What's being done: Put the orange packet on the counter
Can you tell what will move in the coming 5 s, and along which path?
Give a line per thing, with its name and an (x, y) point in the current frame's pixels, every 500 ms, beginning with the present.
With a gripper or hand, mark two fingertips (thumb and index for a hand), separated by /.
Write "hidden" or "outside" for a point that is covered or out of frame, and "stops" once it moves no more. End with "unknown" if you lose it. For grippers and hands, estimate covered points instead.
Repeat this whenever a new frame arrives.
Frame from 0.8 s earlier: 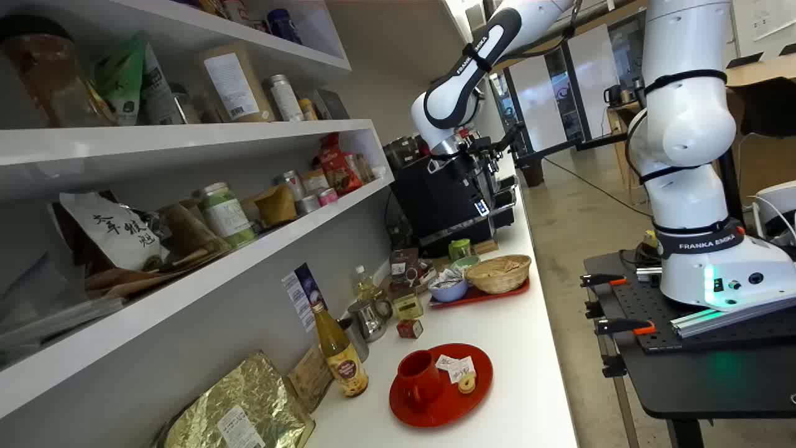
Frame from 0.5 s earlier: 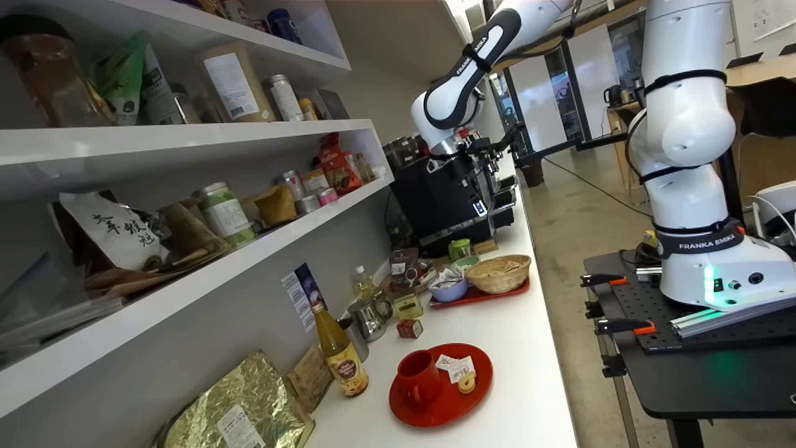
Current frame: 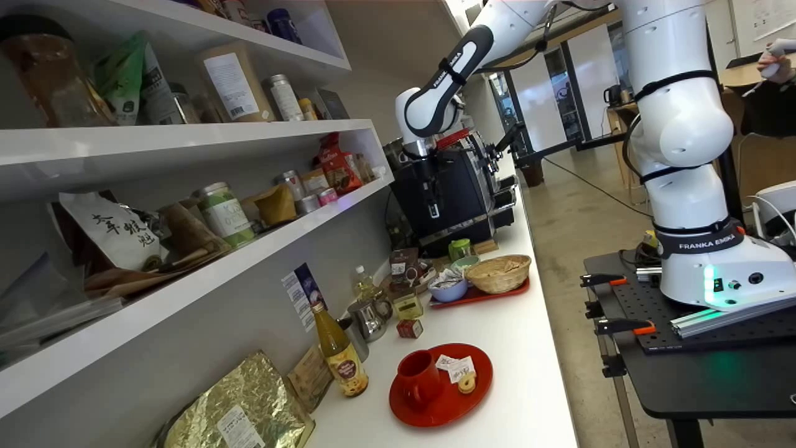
orange-red Tim Hortons packet: (338, 165) (338, 165) (338, 165) (338, 165) (338, 165) (342, 165) (349, 164) (360, 178) (379, 217) (415, 302) (449, 405)
background person's hand: (771, 52)/(760, 63) (754, 52)/(744, 62) (736, 51)/(729, 60) (723, 51)/(717, 59) (726, 54)/(717, 59) outside outside outside outside outside outside
gripper: (440, 210)/(436, 217) (394, 185)/(386, 195) (372, 168)/(362, 178) (358, 169)/(347, 180) (345, 169)/(337, 177) (346, 175)/(344, 177) (354, 173)/(354, 174) (363, 175)/(363, 175) (389, 221)/(389, 221) (434, 295)/(435, 296) (481, 407)/(482, 407)

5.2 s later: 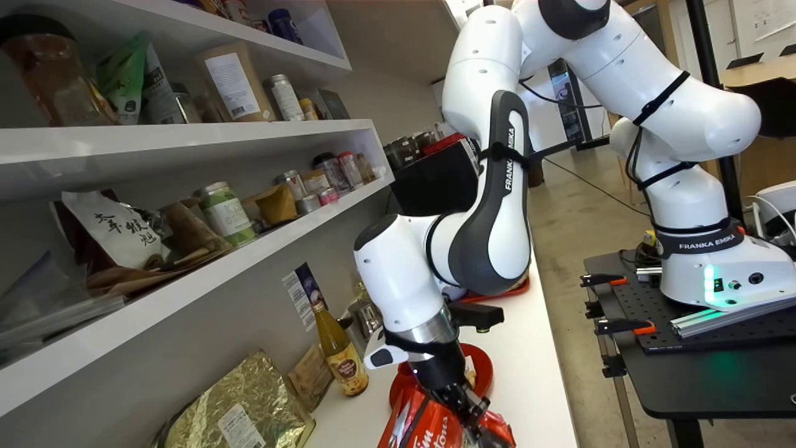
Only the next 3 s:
orange-red Tim Hortons packet: (445, 434) (385, 444) (362, 447) (359, 447) (361, 447) (378, 442) (384, 439)
gripper: (470, 439)/(471, 440) outside outside outside outside (421, 442)/outside (479, 376)/(516, 394)

